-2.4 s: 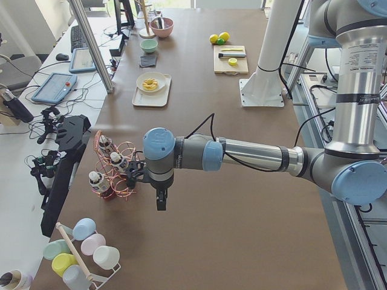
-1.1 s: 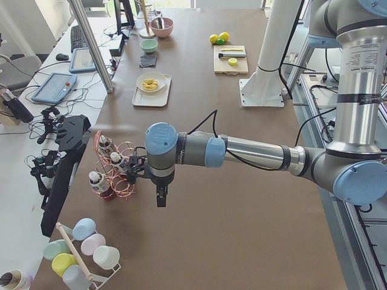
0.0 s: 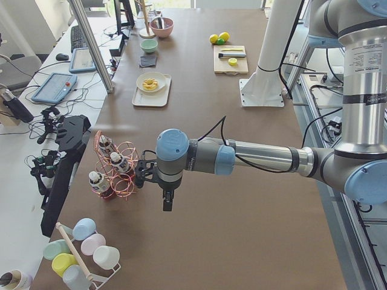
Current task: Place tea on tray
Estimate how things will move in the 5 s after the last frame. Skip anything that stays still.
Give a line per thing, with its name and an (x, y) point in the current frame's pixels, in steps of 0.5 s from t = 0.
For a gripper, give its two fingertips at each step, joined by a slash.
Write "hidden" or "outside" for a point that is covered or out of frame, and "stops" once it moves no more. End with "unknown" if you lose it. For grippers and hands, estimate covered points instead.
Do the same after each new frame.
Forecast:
robot's left gripper: (167, 207)/(169, 184) (171, 209)/(173, 186) (172, 209)/(173, 186) (168, 207)/(170, 185) (165, 203)/(168, 181) (162, 196)/(167, 175) (158, 169)/(161, 149) (146, 148)/(147, 131) (135, 150)/(137, 134) (129, 154)/(132, 137) (122, 160)/(126, 142)

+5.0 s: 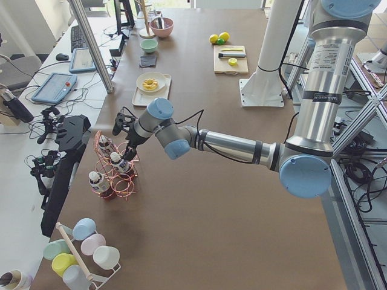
tea bottle with white cap: (122, 166) (122, 166) (122, 166) (122, 166) (122, 166) (122, 166) (122, 166) (121, 164) (120, 160) (118, 157) (122, 149)
robot's left gripper: (123, 159)/(127, 141) (115, 165)/(119, 147) (112, 160)/(116, 144) (113, 162)/(118, 146) (114, 162)/(117, 149) (112, 163)/(116, 151) (112, 164)/(115, 152) (111, 160)/(113, 154) (106, 155)/(107, 149) (103, 148)/(105, 142) (110, 142)/(112, 135)

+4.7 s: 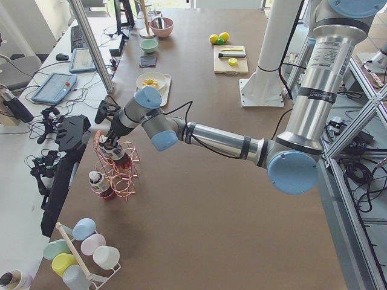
tea bottle with white cap: (118, 155) (124, 145) (136, 128) (149, 110) (164, 92) (176, 79) (181, 74) (184, 72) (185, 74) (186, 76) (187, 77)
robot's left gripper: (105, 146)/(107, 140) (113, 135)/(114, 129) (118, 123)/(119, 116) (136, 102)/(137, 97) (155, 81)/(155, 76) (173, 70)/(173, 65) (179, 63)/(178, 59) (182, 61)/(181, 58) (184, 62)/(184, 59) (183, 66)/(183, 63) (183, 67)/(183, 64)

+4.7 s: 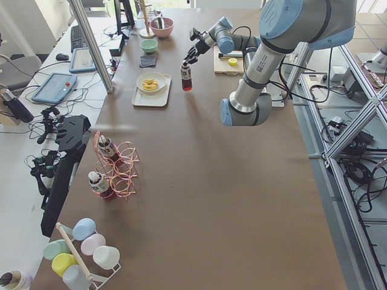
robot's left gripper: (183, 66)/(183, 63) (183, 67)/(183, 64) (183, 70)/(183, 65) (184, 69)/(185, 60) (178, 64)/(178, 55) (162, 90)/(164, 80) (154, 114)/(154, 104) (145, 135)/(145, 123) (149, 162)/(153, 145) (156, 175)/(160, 157) (161, 177)/(164, 159)
robot's right gripper: (187, 7)/(187, 2) (187, 6)/(187, 2) (187, 6)/(187, 2) (186, 6)/(186, 2) (186, 6)/(186, 1) (182, 6)/(183, 2) (181, 12)/(181, 8) (177, 20)/(178, 16) (177, 35)/(178, 30) (181, 41)/(182, 36) (185, 45)/(186, 40)

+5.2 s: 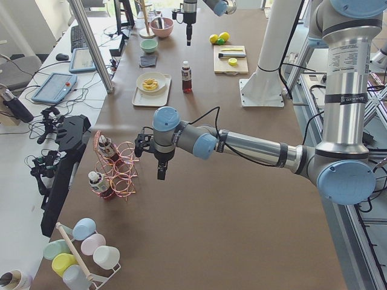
tea bottle with white cap: (187, 77) (187, 77) (187, 77) (187, 77) (187, 77) (183, 75) (179, 72) (171, 74) (160, 79) (149, 85) (149, 87)
robot's left gripper: (162, 178)/(165, 159) (161, 178)/(165, 160) (161, 181)/(164, 162) (159, 181)/(162, 163) (156, 181)/(159, 162) (153, 179)/(157, 161) (152, 179)/(155, 161) (151, 179)/(155, 161) (151, 181)/(154, 163) stops
robot's right gripper: (187, 48)/(187, 43) (190, 57)/(190, 49) (188, 64)/(188, 56) (184, 68)/(184, 60) (184, 68)/(184, 61) (184, 68)/(184, 65) (180, 63)/(180, 60) (165, 61)/(165, 58) (147, 67)/(148, 64) (144, 74)/(145, 70) (145, 76)/(146, 73)

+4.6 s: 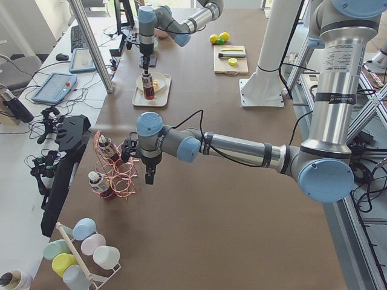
robot's left gripper: (151, 182)/(154, 164) (151, 183)/(154, 165) (151, 183)/(154, 165) (148, 183)/(151, 164) (145, 185)/(149, 166) (145, 194)/(149, 173) (146, 196)/(151, 175) (146, 196)/(151, 176) (149, 199)/(153, 178) stops
robot's right gripper: (144, 74)/(145, 71) (145, 76)/(146, 73) (146, 77)/(146, 73) (145, 77)/(146, 69) (149, 63)/(151, 54) (166, 38)/(166, 30) (176, 20)/(175, 12) (183, 16)/(182, 10) (184, 13)/(184, 7) (188, 9)/(187, 4) (188, 8)/(187, 2)

